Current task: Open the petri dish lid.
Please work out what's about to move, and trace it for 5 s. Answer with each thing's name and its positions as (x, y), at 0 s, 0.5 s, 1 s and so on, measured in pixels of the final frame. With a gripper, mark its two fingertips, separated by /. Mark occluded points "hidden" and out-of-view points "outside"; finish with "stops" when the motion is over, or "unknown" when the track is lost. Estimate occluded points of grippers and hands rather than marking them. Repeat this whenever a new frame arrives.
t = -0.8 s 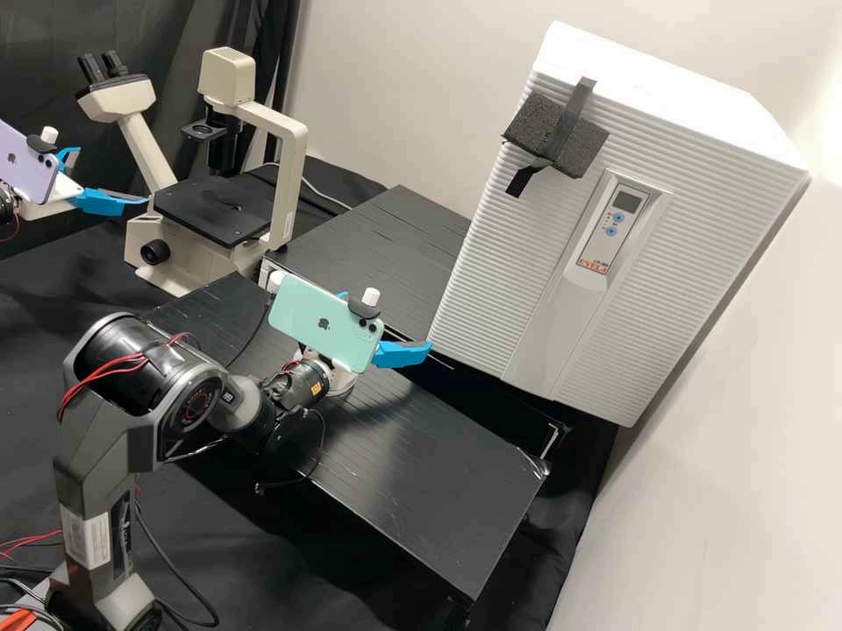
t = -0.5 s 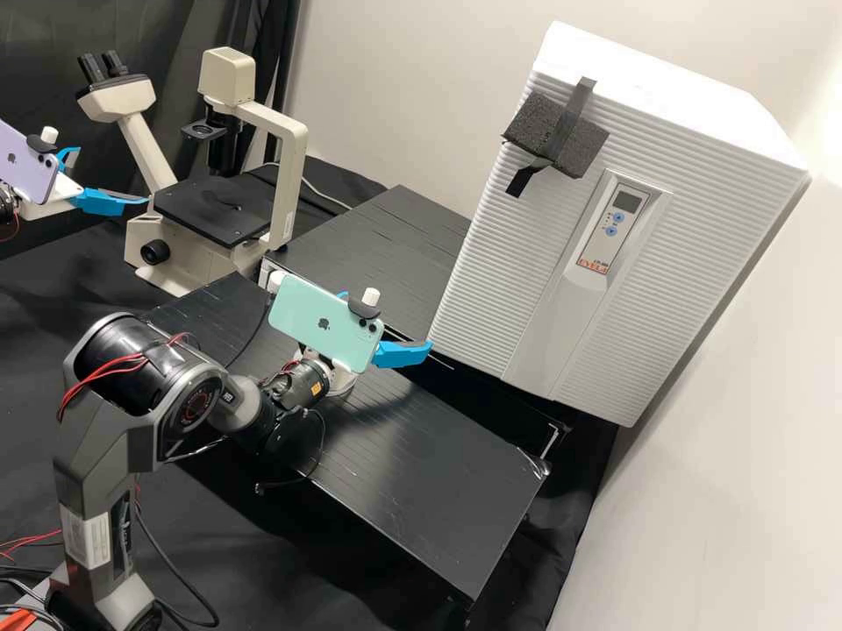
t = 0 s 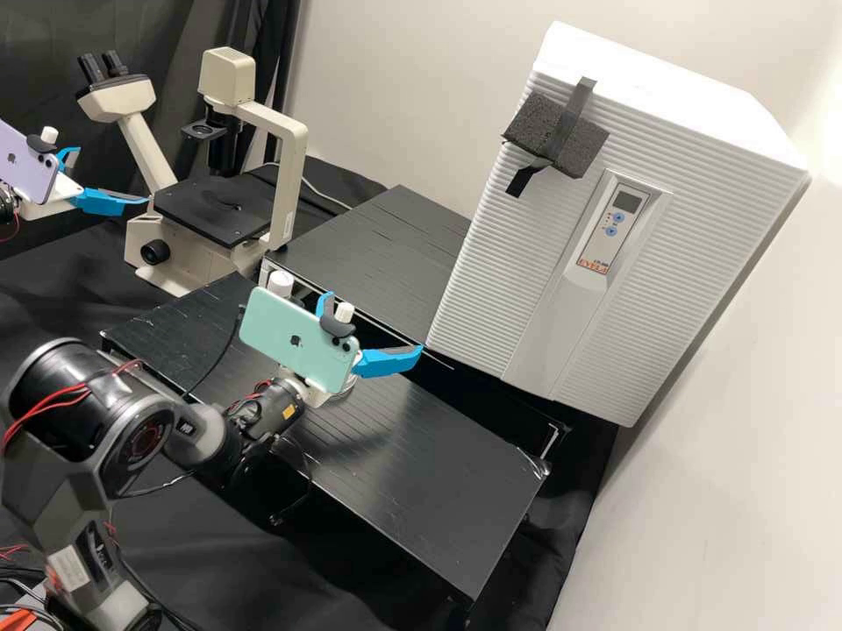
robot's right gripper: (414, 357)/(324, 300) (374, 373)/(280, 320) (360, 372)/(264, 322) (363, 376)/(269, 324) (382, 392)/(293, 335) (383, 393)/(294, 336) (383, 384)/(292, 327) (379, 382)/(287, 327) (376, 387)/(288, 334) (370, 379)/(301, 338) (370, 379)/(301, 338)

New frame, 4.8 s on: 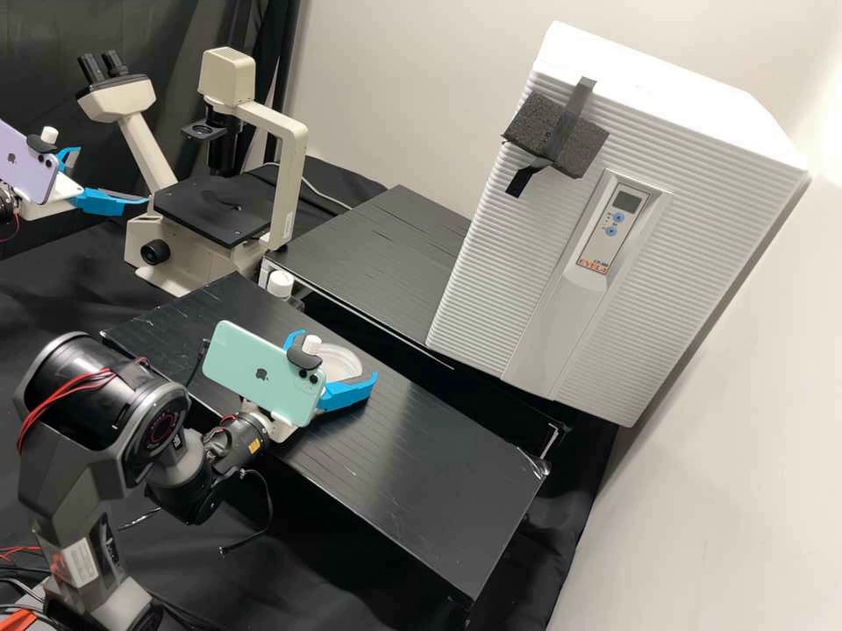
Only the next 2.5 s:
clear petri dish lid: (331, 364) (358, 377) (385, 389) (405, 402) (396, 412) (399, 418)
robot's right gripper: (370, 379)/(301, 338) (370, 379)/(301, 338) (387, 372)/(318, 323) (435, 426)/(376, 365) (425, 434)/(366, 376) (432, 442)/(373, 384)

